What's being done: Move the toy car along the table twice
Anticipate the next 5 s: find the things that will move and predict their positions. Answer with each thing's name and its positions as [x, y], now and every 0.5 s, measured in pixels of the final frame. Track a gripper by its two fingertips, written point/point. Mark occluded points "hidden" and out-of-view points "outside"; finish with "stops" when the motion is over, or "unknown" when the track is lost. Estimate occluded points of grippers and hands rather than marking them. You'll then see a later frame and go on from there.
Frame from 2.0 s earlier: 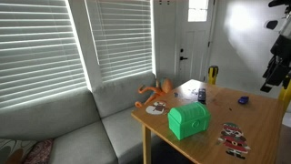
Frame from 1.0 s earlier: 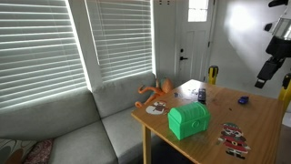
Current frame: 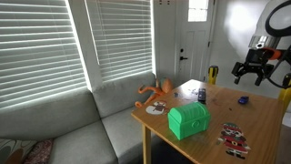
blue toy car: [243, 100] [243, 100] [243, 100] [243, 100] [243, 100] [243, 100] [243, 99] [245, 97] [248, 94] [246, 95] [241, 97]
gripper: [256, 85]/[237, 84] [252, 93]/[231, 88] [252, 94]/[231, 89] [252, 96]/[232, 90] [254, 100]/[234, 94] [252, 101]/[236, 97] [247, 100]/[240, 98] [249, 99]/[242, 97] [255, 94]/[247, 92] [250, 95]/[243, 93] [244, 99]/[237, 96]

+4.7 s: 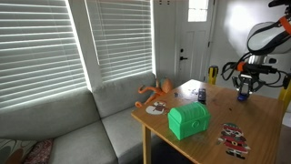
blue toy car: [243, 97] [239, 98] [232, 101] [225, 104] [221, 107] [216, 108] [214, 109] [216, 107] [224, 103] [234, 99] [234, 99]
gripper: [247, 97]/[240, 95] [243, 99]/[235, 97] [236, 102]/[229, 99] [229, 105]/[222, 102] [225, 108]/[218, 105] [220, 110]/[213, 107] [218, 110]/[211, 107] [219, 108]/[212, 105] [226, 104]/[219, 101] [237, 99]/[230, 98] [244, 98]/[237, 96]

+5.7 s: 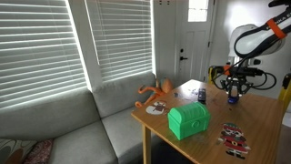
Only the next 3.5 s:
blue toy car: [233, 100] [232, 104] [230, 109] [229, 113] stops
gripper: [237, 100]/[230, 98] [232, 103]/[224, 102] [232, 107]/[223, 106] [232, 112]/[224, 113] [232, 113]/[223, 113] [238, 113]/[218, 113] [241, 98]/[218, 97] [250, 80]/[225, 78]

